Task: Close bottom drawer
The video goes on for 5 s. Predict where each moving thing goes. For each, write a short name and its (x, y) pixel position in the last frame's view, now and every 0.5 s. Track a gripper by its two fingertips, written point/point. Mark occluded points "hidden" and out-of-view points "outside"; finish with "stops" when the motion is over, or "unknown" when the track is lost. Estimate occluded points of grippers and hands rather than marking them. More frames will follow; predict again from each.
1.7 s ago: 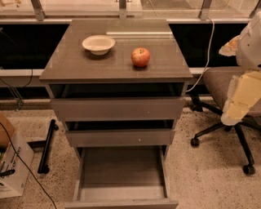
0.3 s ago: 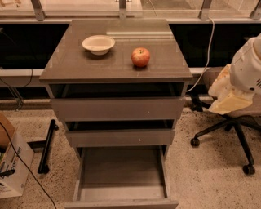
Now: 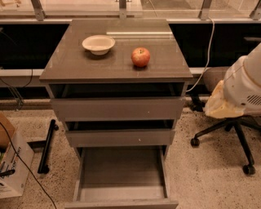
robot gripper with yellow fingers: (207, 114)/(206, 109) (201, 130)/(200, 126) (197, 137)/(196, 133) (192, 141)/(191, 137) (185, 150)/(183, 144) (178, 159)/(177, 152) (174, 169)/(174, 161) (170, 178)/(170, 172) (168, 180)/(168, 175) (167, 183)/(166, 178) (166, 186)/(165, 182)

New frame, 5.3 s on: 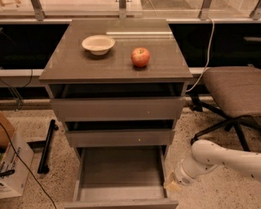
grey wooden drawer: (122, 178) (122, 178) (122, 178) (122, 178) (122, 178) (122, 178) (122, 178) (122, 177) (122, 173) (122, 171) (122, 162)
robot gripper with yellow fingers: (165, 188)/(164, 185) (169, 196)/(169, 192) (170, 202)/(169, 198) (170, 206)/(169, 202) (169, 207)/(168, 204) (168, 207)/(167, 206) (165, 207)/(164, 206) (160, 207)/(159, 205) (157, 207)/(156, 205) (154, 206)/(153, 203) (151, 202)/(150, 198)

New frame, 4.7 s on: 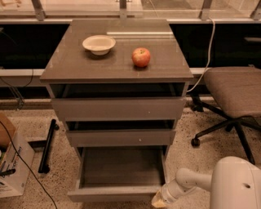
grey wooden drawer: (122, 170) (122, 158) (122, 154) (122, 153) (122, 153) (122, 151) (122, 149) stops
robot gripper with yellow fingers: (153, 205)/(152, 202) (151, 200)/(150, 197) (150, 196)/(149, 193) (149, 191)/(148, 188) (147, 184)/(146, 181) (148, 174)/(147, 171) (149, 170)/(148, 167) (149, 167)/(149, 164) (148, 166)/(148, 163) (148, 168)/(148, 163) (146, 174)/(149, 160)

